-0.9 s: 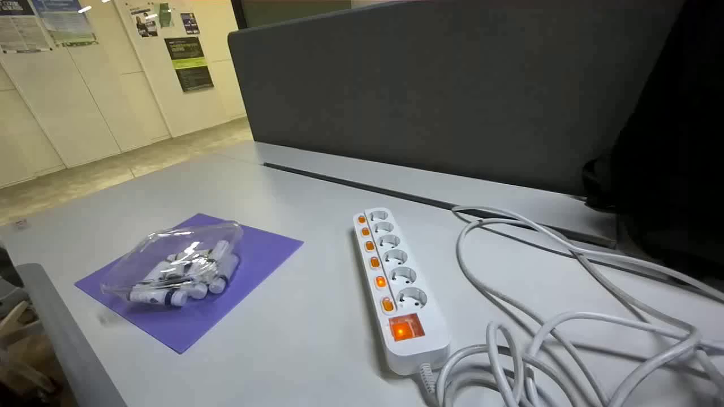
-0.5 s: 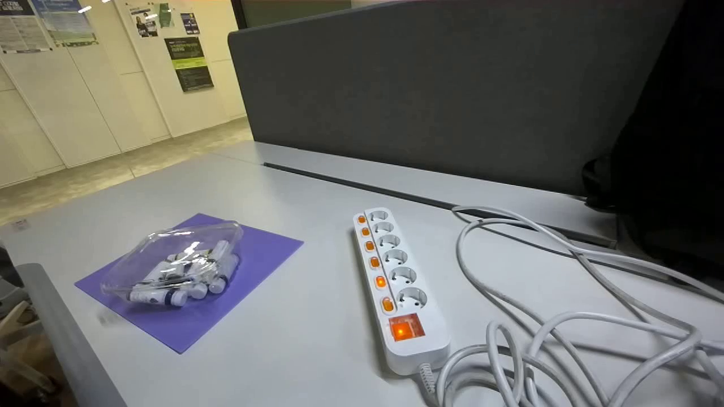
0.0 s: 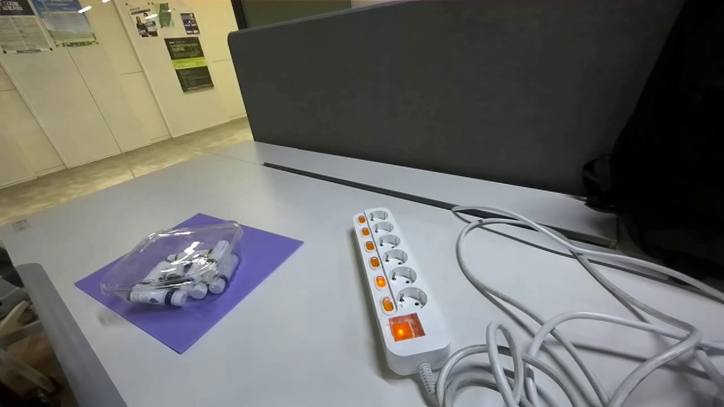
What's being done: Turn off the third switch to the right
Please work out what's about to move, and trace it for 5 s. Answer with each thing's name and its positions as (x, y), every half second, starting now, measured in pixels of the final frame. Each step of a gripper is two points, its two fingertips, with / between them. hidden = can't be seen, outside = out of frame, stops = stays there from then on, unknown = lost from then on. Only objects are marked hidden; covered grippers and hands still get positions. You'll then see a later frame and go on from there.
black robot gripper: outside (65, 37)/(69, 36) (194, 129)/(197, 128) (269, 178)/(272, 177) (303, 194)/(305, 194) (336, 211)/(338, 210) (369, 230)/(372, 230) (376, 262)/(379, 263) (382, 286)/(386, 288) (384, 287)/(386, 288) (380, 279)/(382, 280)

